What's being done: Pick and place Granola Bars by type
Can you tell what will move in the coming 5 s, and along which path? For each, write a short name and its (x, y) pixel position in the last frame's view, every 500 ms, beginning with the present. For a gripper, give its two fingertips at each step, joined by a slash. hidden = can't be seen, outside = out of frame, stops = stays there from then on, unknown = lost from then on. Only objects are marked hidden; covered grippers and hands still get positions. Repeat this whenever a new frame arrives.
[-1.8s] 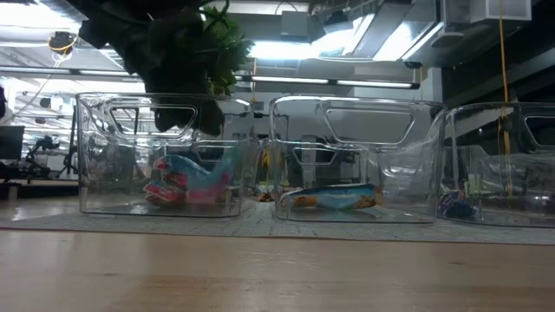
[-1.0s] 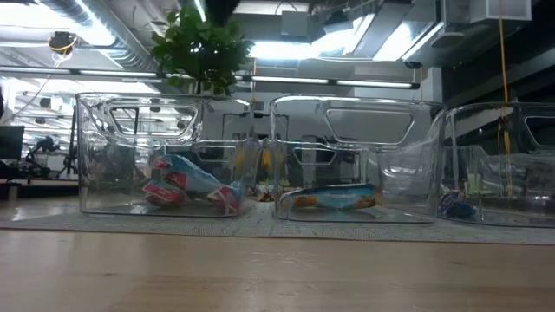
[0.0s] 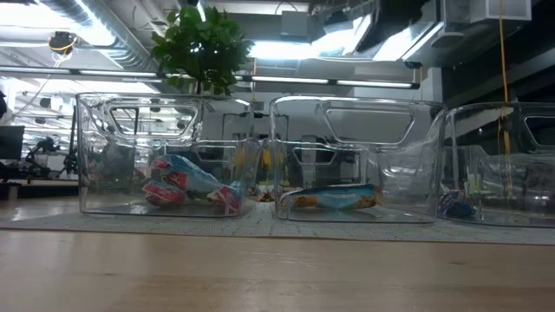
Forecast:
blue and navy granola bar: hidden hidden hidden hidden hidden hidden hidden (382, 153) (385, 135) (385, 106) (411, 48)
robot's right gripper: (357, 46)/(355, 46) (352, 94)/(349, 96) (357, 151)/(353, 154) (366, 175)/(363, 176) (369, 191)/(366, 190) (366, 193)/(364, 192) (375, 193)/(375, 193) (375, 165)/(375, 165) (373, 120)/(372, 120) (371, 112)/(371, 112) (390, 40)/(390, 41)

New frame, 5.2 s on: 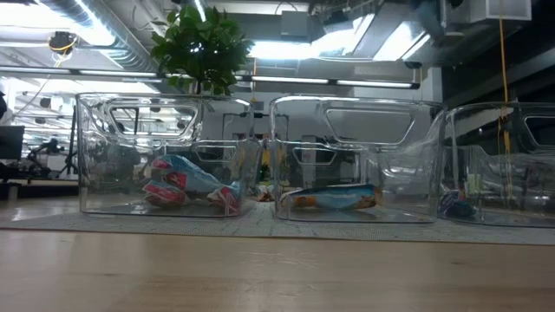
blue and navy granola bar: (428, 18) (433, 15) (439, 13) (442, 30) (438, 49) (443, 50) (454, 80) (464, 109) (481, 140) (499, 166) (501, 175)
robot's right gripper: (412, 0)/(412, 1) outside outside outside (426, 25)/(425, 26) (431, 27)/(430, 28) (444, 58)/(442, 59) (459, 90)/(457, 91) (480, 129)/(478, 130) (496, 163)/(494, 164) (492, 163)/(490, 163)

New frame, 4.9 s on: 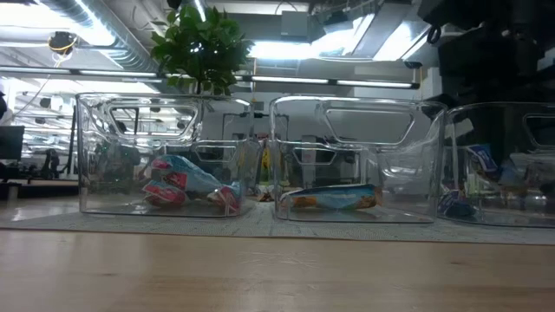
blue and navy granola bar: (499, 169) (508, 198) stops
robot's right gripper: (492, 163)/(490, 164) (503, 173)/(493, 174) (498, 155)/(480, 157) (402, 75)/(394, 75) (379, 75)/(373, 76) (367, 107)/(361, 105) (360, 160)/(354, 157) (359, 177)/(354, 173) (361, 190)/(355, 186) (360, 193)/(358, 192) (369, 193)/(367, 192)

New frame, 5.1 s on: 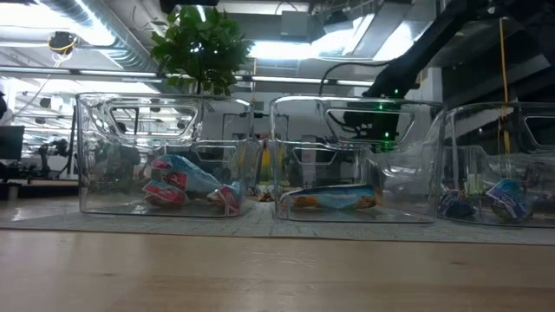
blue and red granola bar: hidden (380, 151) (381, 108) (382, 79) hidden hidden hidden hidden hidden hidden hidden
robot's left gripper: (218, 0)/outside (215, 5)/outside (215, 5)/outside (215, 5)/outside outside outside outside outside outside outside outside
robot's right gripper: (368, 188)/(367, 187) (369, 155)/(368, 155) (370, 107)/(369, 107) (368, 52)/(368, 53) outside outside outside outside outside outside outside

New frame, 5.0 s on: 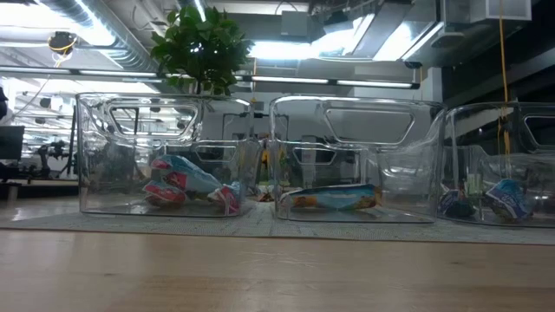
blue and red granola bar: hidden hidden hidden hidden (213, 36) (211, 92) (209, 141) (207, 159) (207, 171) (204, 179) (199, 191)
robot's left gripper: outside outside outside outside (203, 52)/(203, 52) (199, 98)/(198, 98) (187, 151)/(186, 151) (184, 168)/(183, 168) (188, 156)/(186, 156) (198, 100)/(199, 95) (223, 36)/(226, 27)
robot's right gripper: outside outside outside outside outside outside outside outside outside outside (311, 27)/(311, 30)

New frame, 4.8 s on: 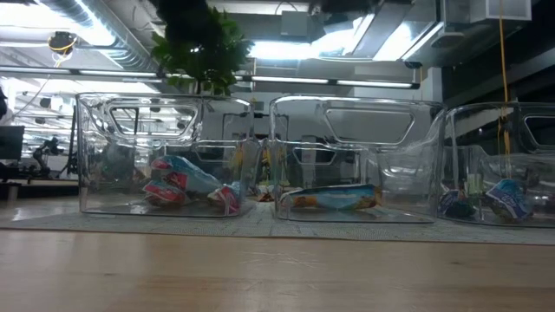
robot's left gripper: (219, 54)/(222, 45) (227, 25)/(229, 16) (230, 8)/(233, 3) outside outside outside stops
robot's right gripper: outside/(321, 4) (300, 68)/(301, 71) (297, 97)/(304, 103) (288, 129)/(299, 133) (289, 171)/(301, 173) (289, 184)/(301, 185) (280, 182)/(292, 186) (278, 187)/(290, 193) (279, 187)/(281, 189) (284, 183)/(284, 184) (291, 151)/(291, 151)

